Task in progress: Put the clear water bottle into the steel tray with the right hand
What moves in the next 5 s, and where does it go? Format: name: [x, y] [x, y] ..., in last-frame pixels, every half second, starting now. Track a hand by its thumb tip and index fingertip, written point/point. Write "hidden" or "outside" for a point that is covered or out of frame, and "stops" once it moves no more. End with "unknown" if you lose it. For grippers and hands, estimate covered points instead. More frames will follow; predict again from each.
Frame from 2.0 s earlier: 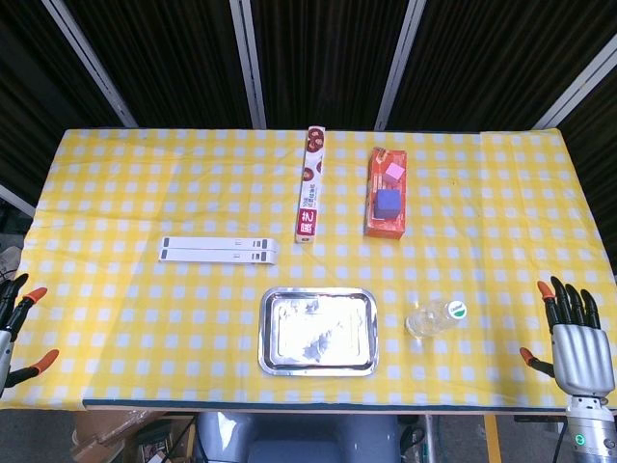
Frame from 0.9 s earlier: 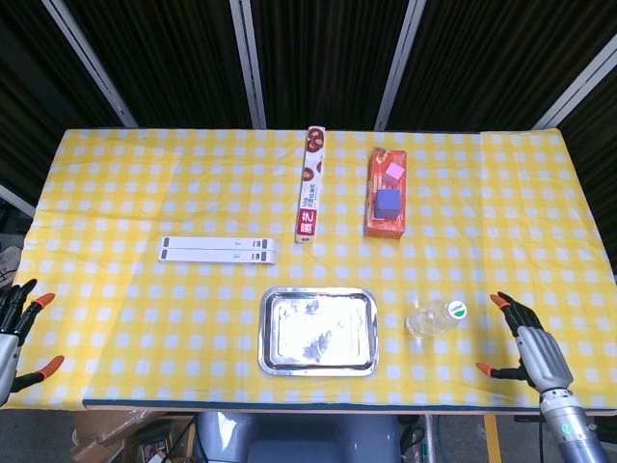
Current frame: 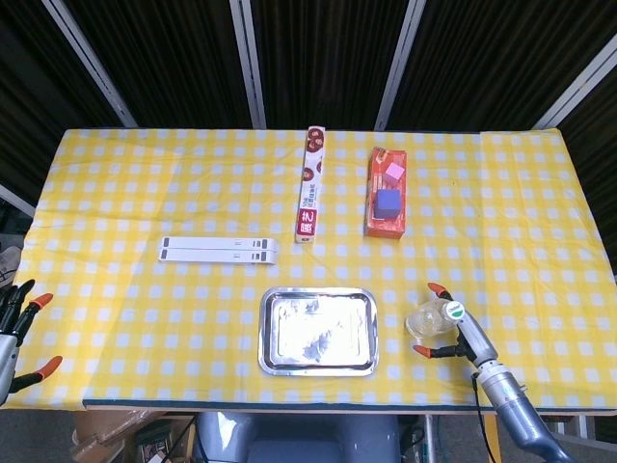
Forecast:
clear water bottle: [433, 318] [423, 317] [407, 321] [369, 329] [376, 307] [417, 269] [382, 312] [392, 318] [414, 301] [379, 327] [326, 349]
right robot hand: [413, 346]/[428, 284] [399, 320]/[401, 312] [383, 322]/[385, 315] [343, 335]/[346, 324] [344, 312]/[346, 299] [372, 270]/[377, 251] [352, 319]/[355, 307] [361, 324]/[364, 311] [376, 304]/[379, 287] [351, 334]/[354, 322] [301, 360]/[303, 347]

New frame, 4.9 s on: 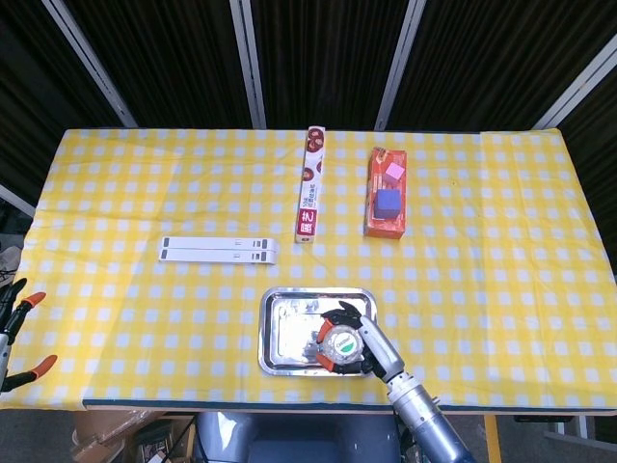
clear water bottle: [340, 344] [267, 369] [323, 340] [472, 299] [427, 310] [364, 319] [393, 318] [369, 325] [358, 313] [351, 328] [347, 335]
right robot hand: [316, 354]/[318, 341] [242, 383]/[244, 369] [300, 348]/[303, 335] [442, 300]/[445, 292] [398, 314]/[401, 304] [337, 326]/[341, 314] [366, 325]/[370, 314] [344, 333]/[347, 322] [332, 318]/[335, 310] [329, 333]/[331, 324] [326, 351]/[336, 301]

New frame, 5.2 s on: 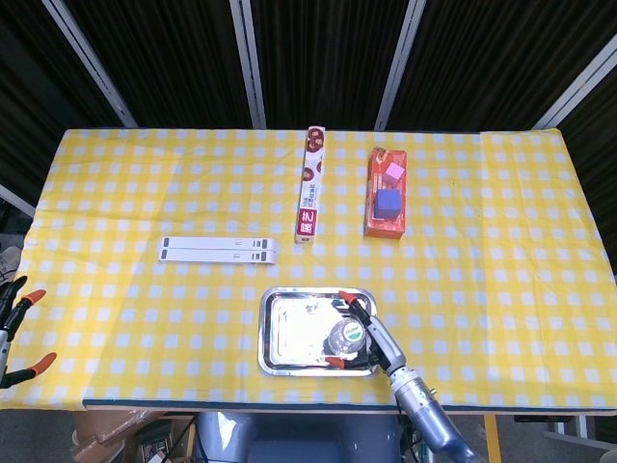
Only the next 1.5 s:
right robot hand: [325, 359]/[338, 292] [395, 370]/[398, 300] [466, 382]/[458, 313] [483, 361]/[476, 296]

